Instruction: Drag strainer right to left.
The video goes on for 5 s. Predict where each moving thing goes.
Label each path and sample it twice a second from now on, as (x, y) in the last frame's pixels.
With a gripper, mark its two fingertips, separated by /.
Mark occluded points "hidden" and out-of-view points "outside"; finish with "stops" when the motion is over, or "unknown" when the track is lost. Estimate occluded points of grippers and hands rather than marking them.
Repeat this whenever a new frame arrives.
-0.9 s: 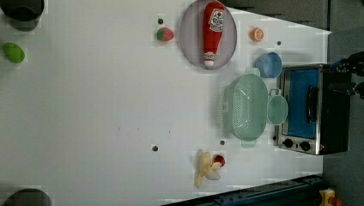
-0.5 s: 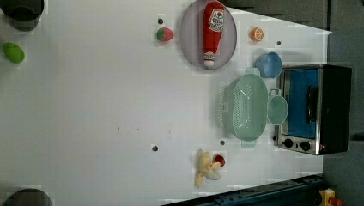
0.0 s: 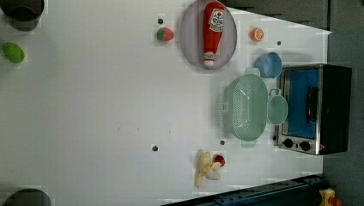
green oval strainer: (246, 108) (246, 108) (246, 108) (245, 108) (239, 109) (233, 107) (220, 106) (202, 106) (187, 105) (171, 105) (160, 107)
black two-finger gripper: outside (274, 111)/(291, 136) (253, 103)/(261, 127) (237, 100)/(240, 123) (227, 103)/(225, 127) (220, 102)/(217, 127) (206, 102)/(204, 128) (185, 102)/(182, 129) (168, 100)/(165, 128) (148, 101)/(147, 130) (136, 101)/(134, 131)

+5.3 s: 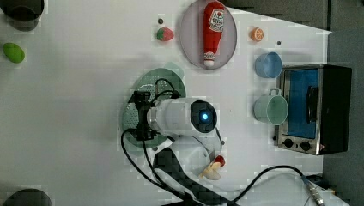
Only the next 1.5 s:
green oval strainer: (154, 108) (147, 109) stops
black two-finger gripper: (129, 101)/(127, 131) (124, 102)/(127, 132) (211, 80)/(220, 112) (274, 64)/(287, 97)

